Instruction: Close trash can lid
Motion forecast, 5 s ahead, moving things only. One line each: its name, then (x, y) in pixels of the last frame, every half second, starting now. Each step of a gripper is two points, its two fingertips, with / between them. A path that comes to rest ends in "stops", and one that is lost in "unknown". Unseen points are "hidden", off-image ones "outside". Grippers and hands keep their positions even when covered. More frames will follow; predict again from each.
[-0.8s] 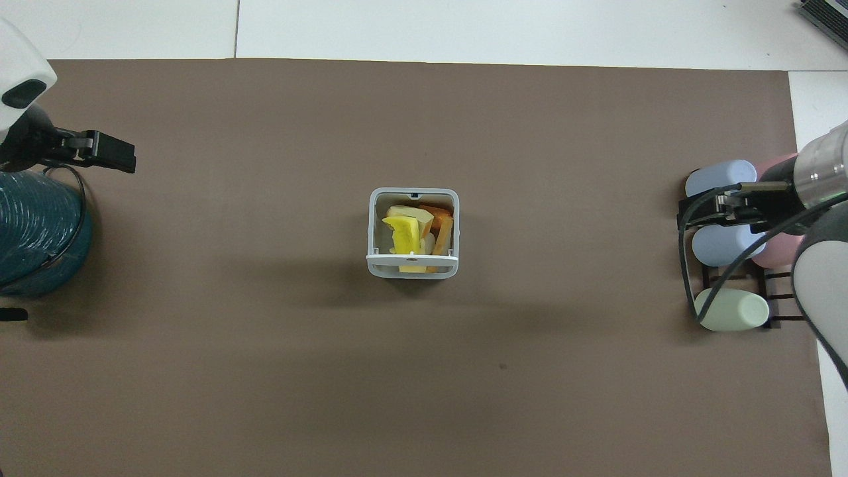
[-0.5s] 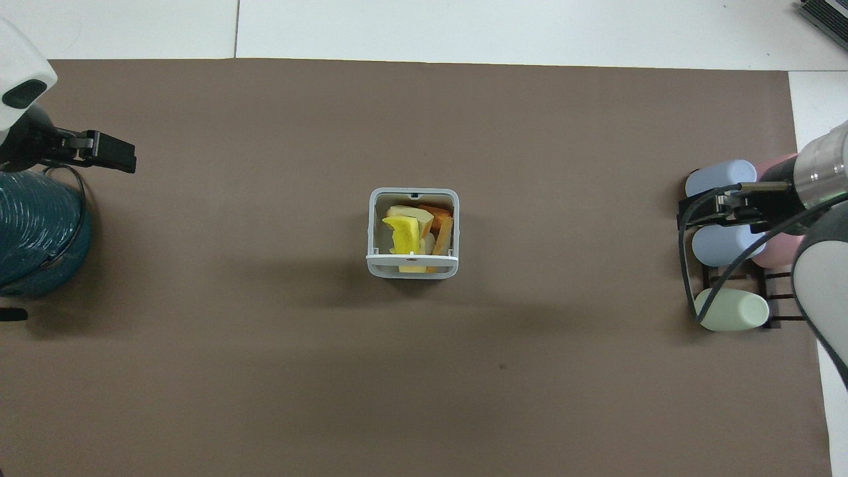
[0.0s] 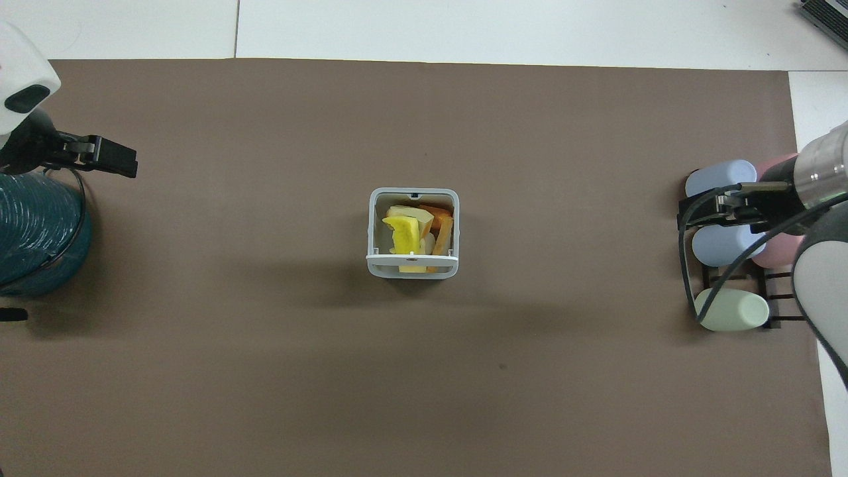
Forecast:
white trash can lid: (412, 261) (412, 261) (412, 261) (412, 260) (413, 252) (413, 238) stops
left gripper: (136, 171)/(136, 159) (215, 219)/(217, 206) (291, 259)/(292, 246) (401, 284)/(400, 274) (423, 250)/(422, 241) (419, 215)/(415, 204) (424, 207)/(422, 196) (426, 201)/(423, 191) (393, 179)/(390, 168) (303, 168)/(304, 156) (180, 179)/(182, 166)

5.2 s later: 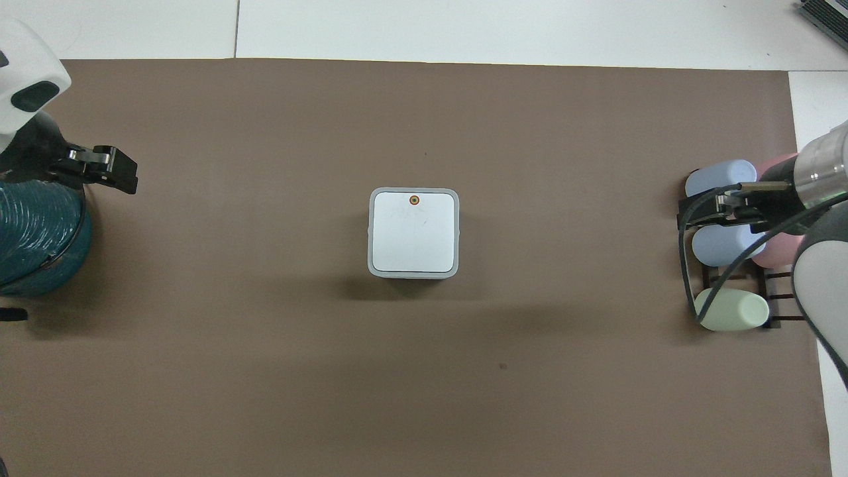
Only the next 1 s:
left gripper: (135, 188)/(136, 174) (97, 187)/(97, 175) (87, 186)/(87, 174)

